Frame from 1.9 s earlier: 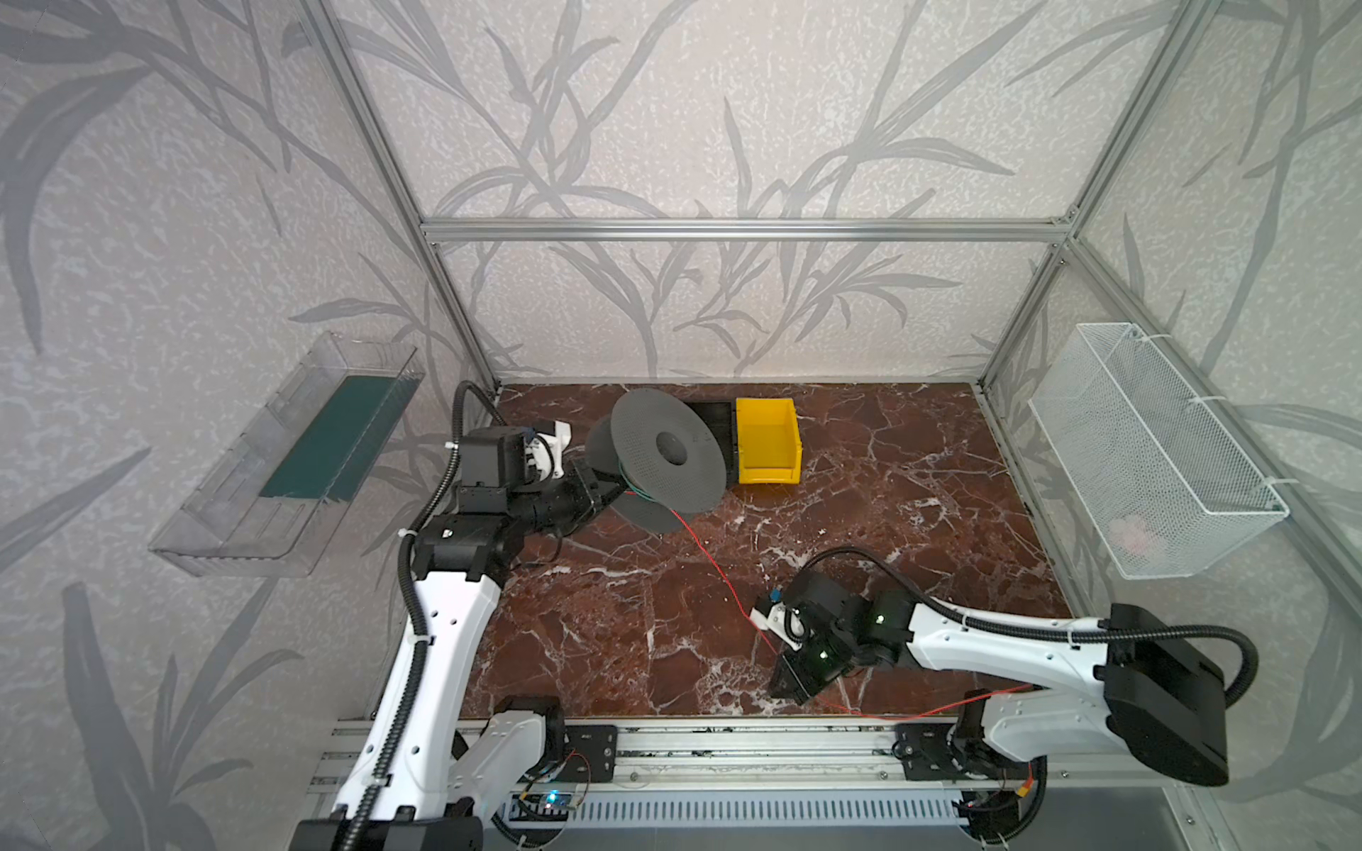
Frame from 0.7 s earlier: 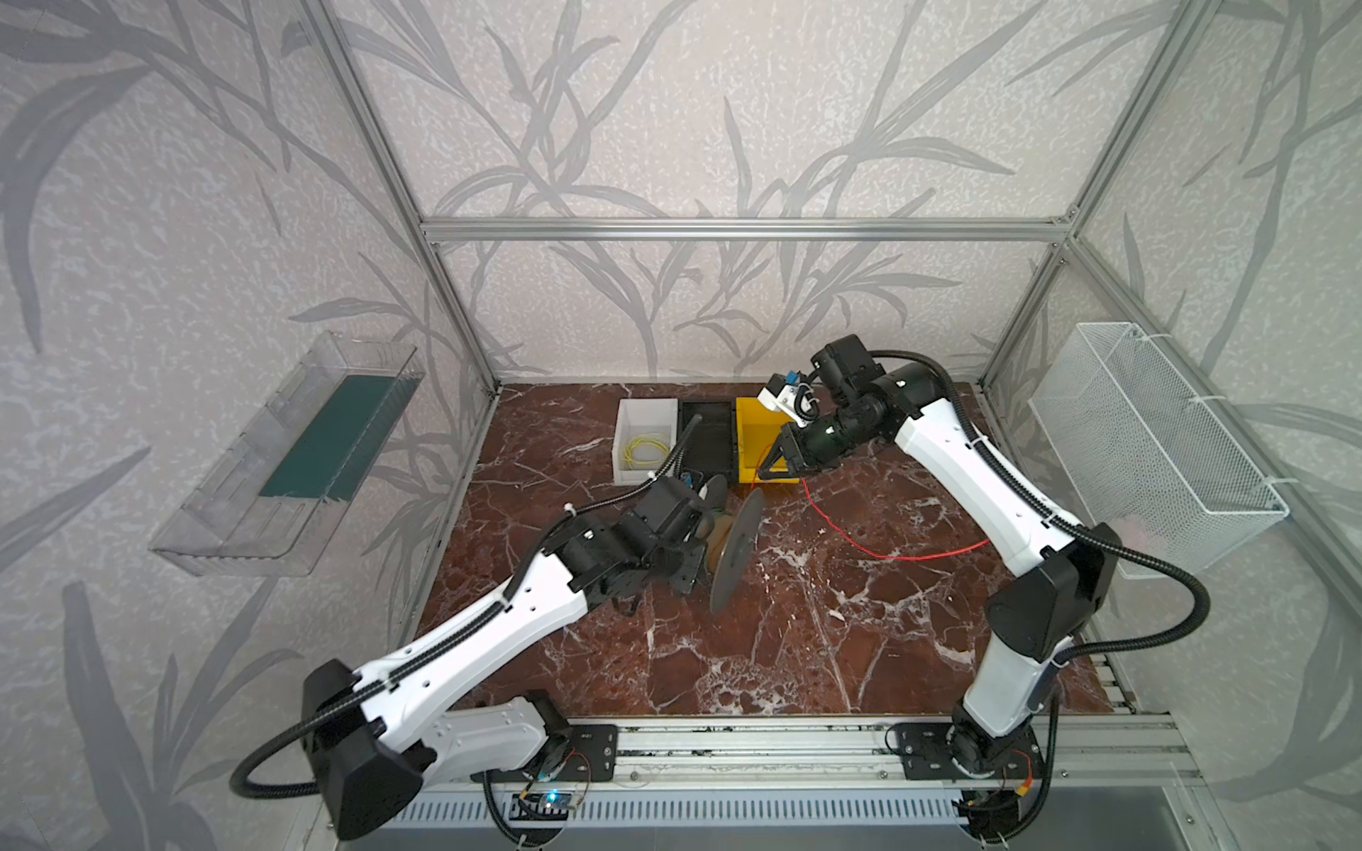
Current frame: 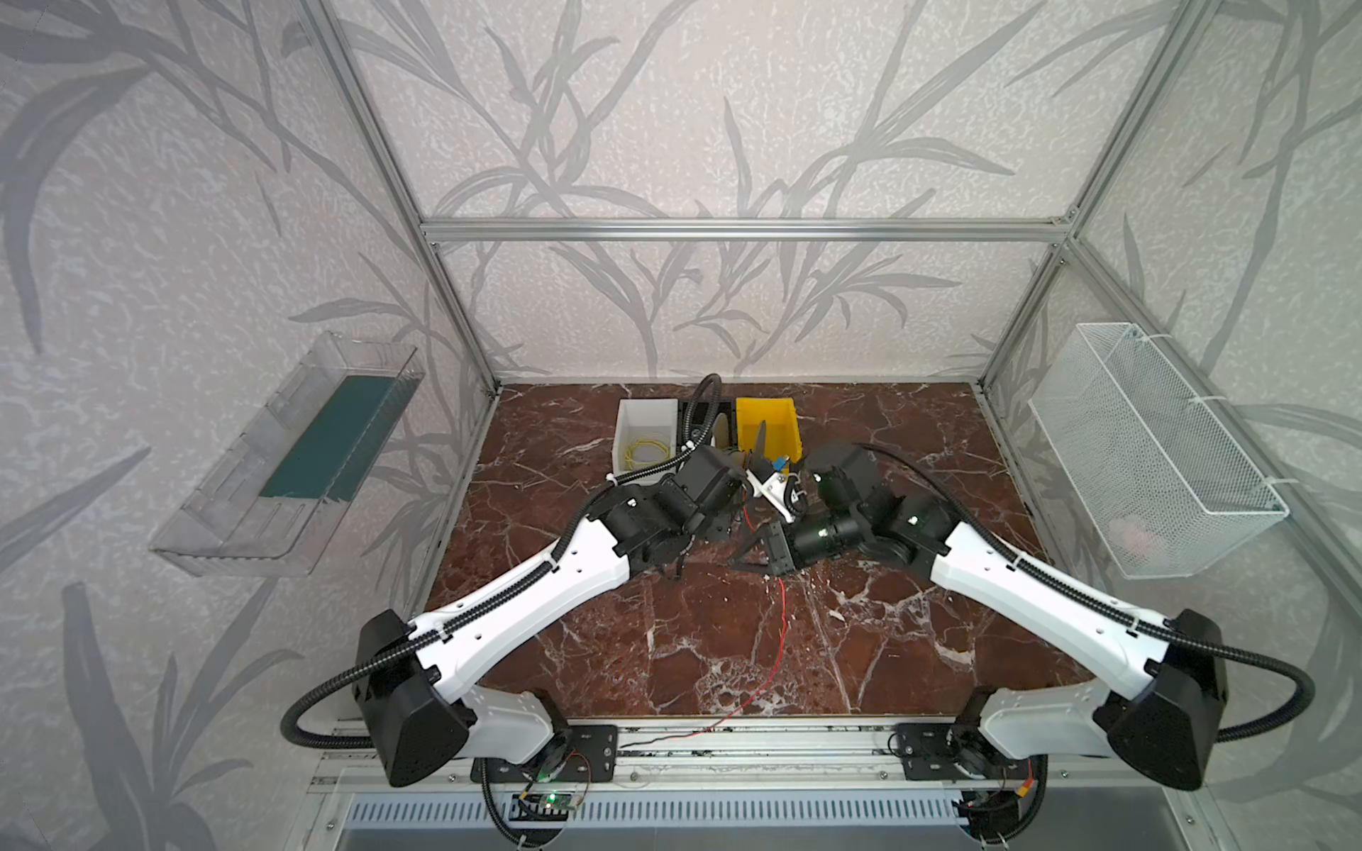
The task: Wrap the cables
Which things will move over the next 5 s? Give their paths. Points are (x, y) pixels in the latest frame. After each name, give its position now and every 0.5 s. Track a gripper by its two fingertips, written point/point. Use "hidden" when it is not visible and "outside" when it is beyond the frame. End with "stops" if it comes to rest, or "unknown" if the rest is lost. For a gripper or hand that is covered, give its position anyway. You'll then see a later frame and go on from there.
grey spool: (738, 485) (733, 486) (722, 468) (707, 452) (693, 463) (683, 479) (695, 528) (707, 572) (707, 581) stops
red cable: (766, 660) (759, 646) (741, 629) (711, 573) (683, 473) (667, 398) (726, 481) (778, 555) (784, 564) (789, 551) (799, 535)
robot's left gripper: (704, 499)/(705, 499) (701, 503)/(702, 503) (702, 496)/(703, 496) (696, 465)/(697, 464) (688, 464)/(689, 463) (656, 496)/(658, 496) (673, 522)/(674, 522) (682, 577)/(683, 577) (683, 585)/(684, 585) stops
robot's right gripper: (729, 566)/(730, 566) (743, 604)/(743, 604) (739, 620)/(744, 618) (747, 649)/(768, 640) (809, 532)/(832, 528) (776, 452)/(783, 476) (837, 439)/(845, 472) (860, 544)/(899, 561) (869, 557)/(908, 575) (853, 512)/(886, 522) (856, 496)/(856, 496)

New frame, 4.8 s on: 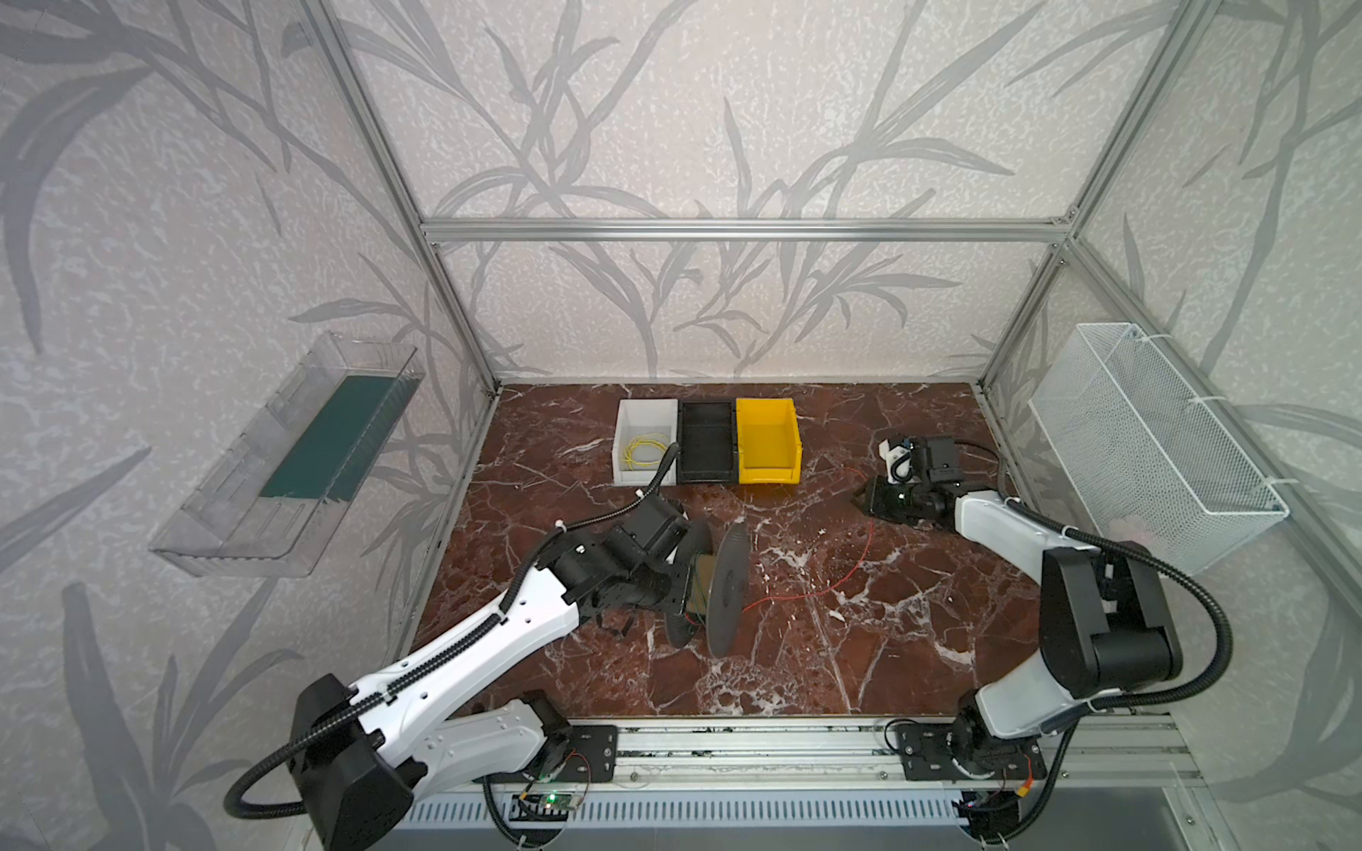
grey spool: (709, 585) (710, 594) (724, 547) (741, 485) (751, 447) (741, 444) (723, 448) (740, 513) (753, 555) (742, 560) (728, 582)
red cable: (792, 543) (815, 521) (806, 476) (790, 425) (804, 534) (845, 527) (877, 515) (843, 449) (780, 453) (755, 537) (751, 556)
robot's left gripper: (682, 591)/(683, 591) (684, 595)/(685, 595) (696, 588)/(697, 589) (720, 501)/(721, 501) (723, 464)/(724, 464) (709, 468)/(710, 467) (686, 478)/(687, 478) (678, 539)/(678, 539) (726, 559)/(727, 559) (719, 565)/(720, 565) (704, 582)/(705, 582)
robot's right gripper: (852, 497)/(863, 501) (849, 452)/(849, 452) (777, 340)/(778, 340) (779, 413)/(779, 413) (825, 588)/(825, 588) (901, 595)/(901, 595) (916, 545)/(916, 545) (862, 400)/(862, 400) (761, 394)/(761, 394) (742, 488)/(742, 488) (787, 472)/(791, 480)

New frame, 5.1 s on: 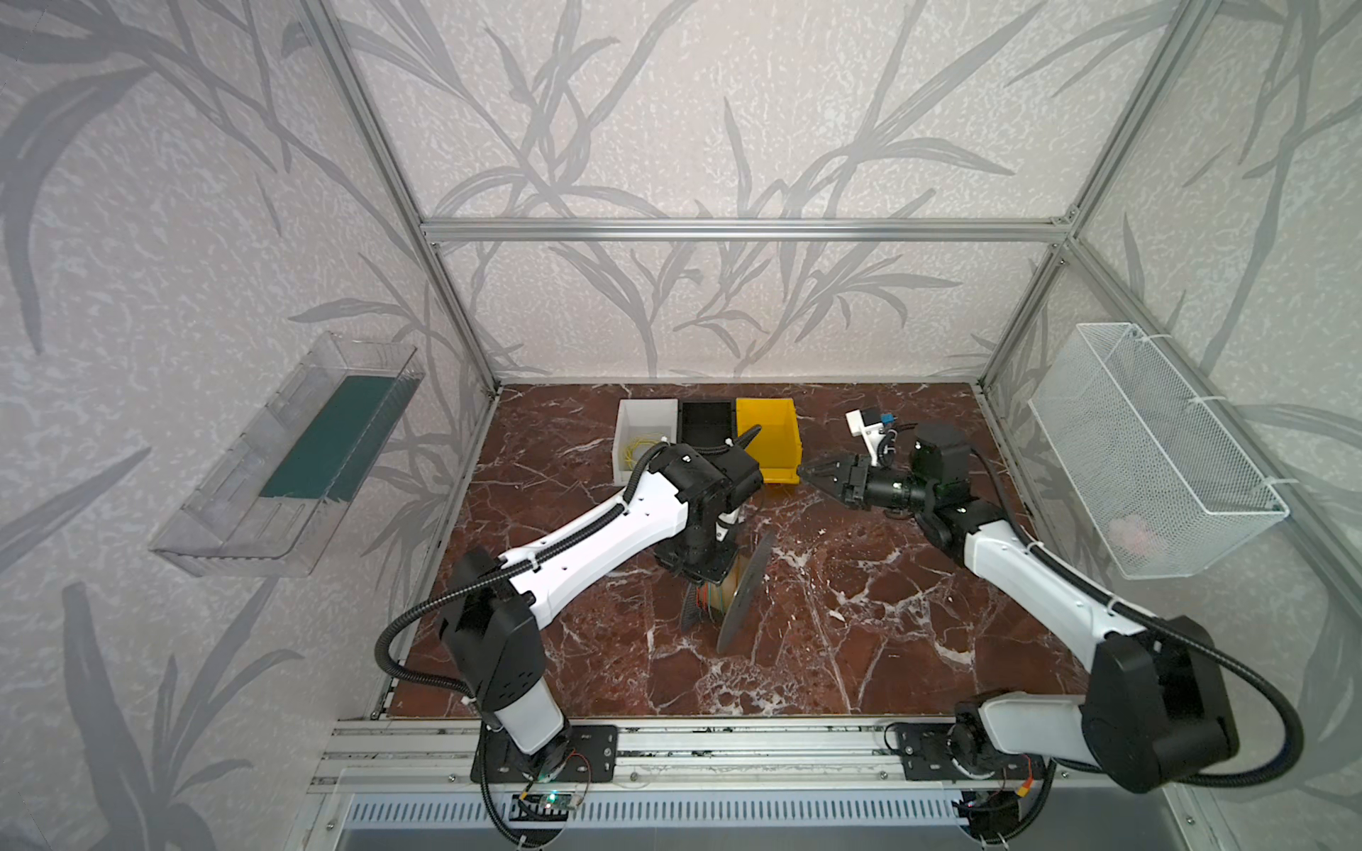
grey spool: (723, 585) (721, 604) (736, 645) (735, 645) (734, 645) (734, 645) (750, 611) (766, 561) (775, 466) (782, 442) (794, 463)
red cable: (749, 557) (749, 579) (753, 621) (752, 624) (751, 627) (748, 626) (758, 586) (768, 542) (772, 498) (812, 488) (815, 486)
robot's left gripper: (701, 586)/(702, 586) (699, 599)/(700, 599) (712, 632)/(713, 633) (710, 633)/(711, 633) (709, 632)/(710, 633) (708, 632)/(709, 632) (713, 627)/(714, 627) (741, 566)/(742, 566) (747, 484)/(748, 484) (756, 468)/(756, 468) (737, 486)/(737, 486)
robot's right gripper: (800, 469)/(808, 477) (837, 495)/(859, 498) (791, 535)/(814, 529) (783, 546)/(807, 535) (787, 548)/(801, 541) (791, 532)/(791, 532) (786, 442)/(786, 442) (773, 456)/(774, 456) (775, 530)/(775, 530) (881, 534)/(881, 534) (877, 466)/(877, 466)

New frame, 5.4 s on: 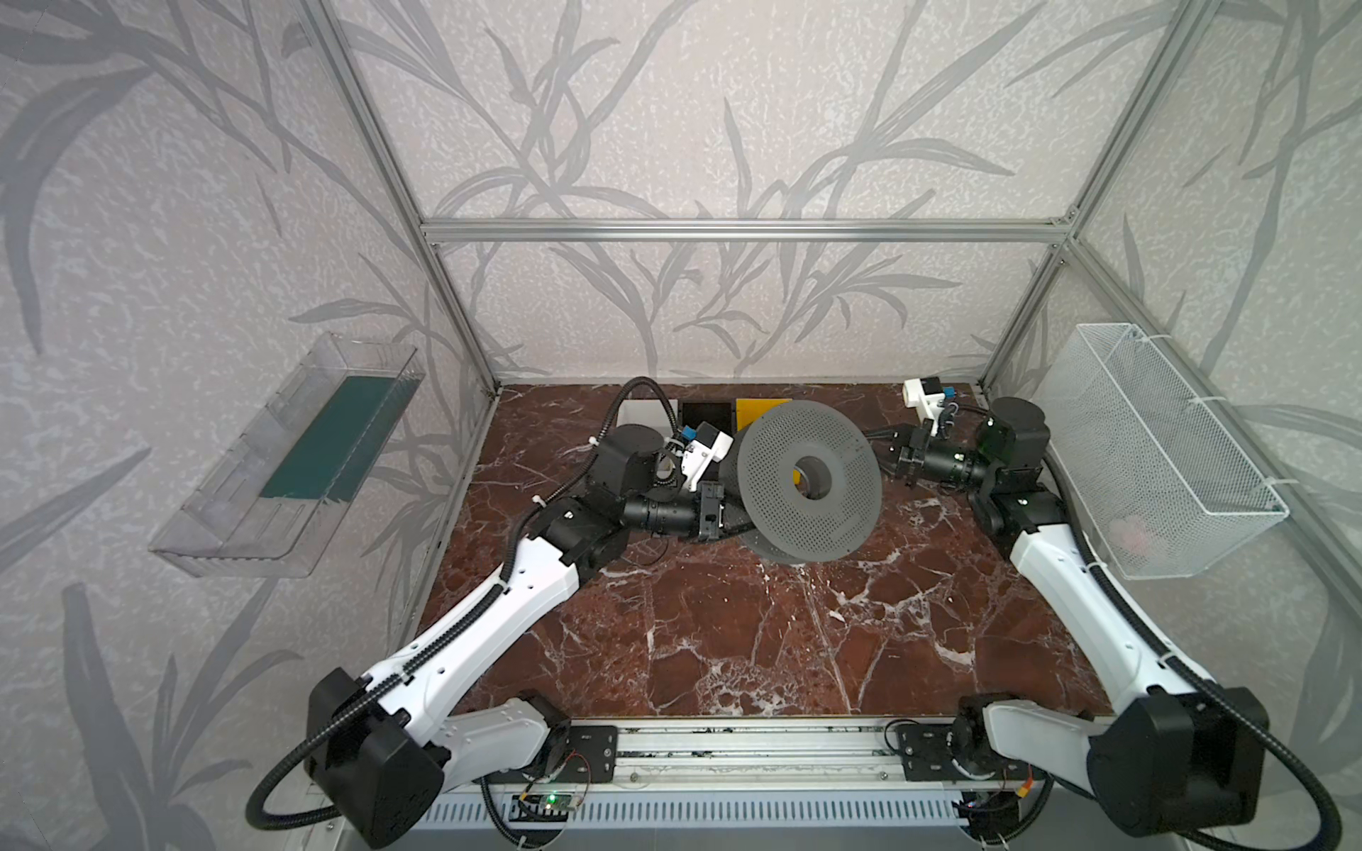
grey spool: (804, 483) (816, 483) (821, 486) (781, 458) (748, 458) (753, 507) (750, 534) (743, 540) stops
red cable: (809, 485) (814, 487) (811, 492) (773, 468) (746, 469) (751, 514) (748, 540) (742, 546) stops
robot's left gripper: (766, 521)/(766, 521) (780, 517)/(780, 517) (778, 522)/(778, 522) (755, 495)/(756, 495) (704, 482)/(704, 482) (729, 538)/(729, 538) (728, 569)/(730, 567) (696, 599)/(710, 591) (616, 580)/(663, 561) (542, 514)/(598, 505) (523, 515)/(576, 504)
robot's right gripper: (849, 434)/(849, 434) (839, 432)/(839, 432) (839, 440)/(839, 440) (875, 437)/(873, 443) (908, 450)/(923, 458) (890, 476)/(909, 488) (870, 476)/(892, 486) (871, 471)/(894, 479) (852, 466)/(896, 470) (851, 449)/(904, 435) (892, 501)/(944, 499)

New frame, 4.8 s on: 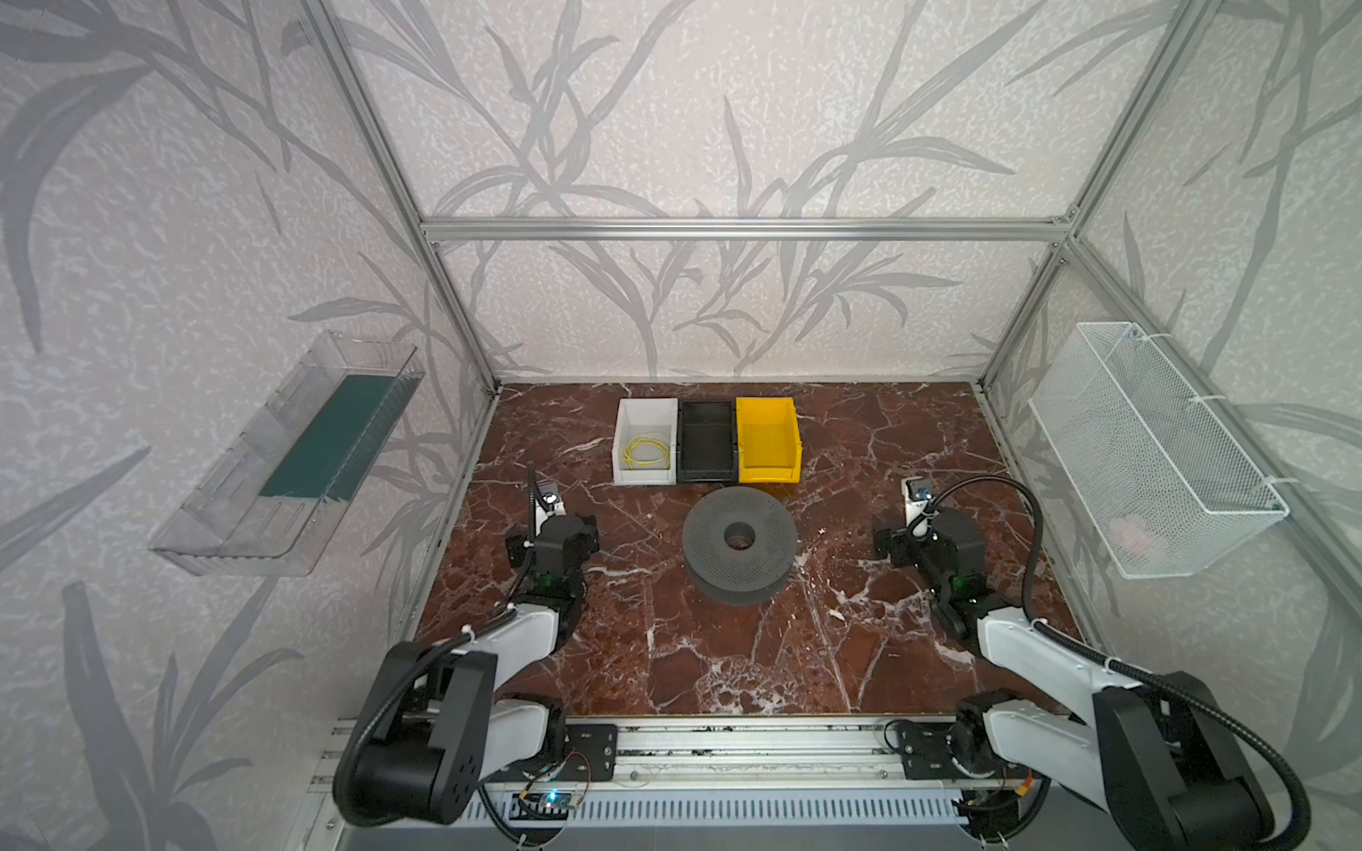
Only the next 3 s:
robot's right gripper: (878, 514)/(930, 506) (883, 507)/(932, 506) (877, 496)/(926, 493) (876, 498)/(925, 494) (876, 498)/(925, 494) (886, 517)/(937, 515) (880, 481)/(930, 478)

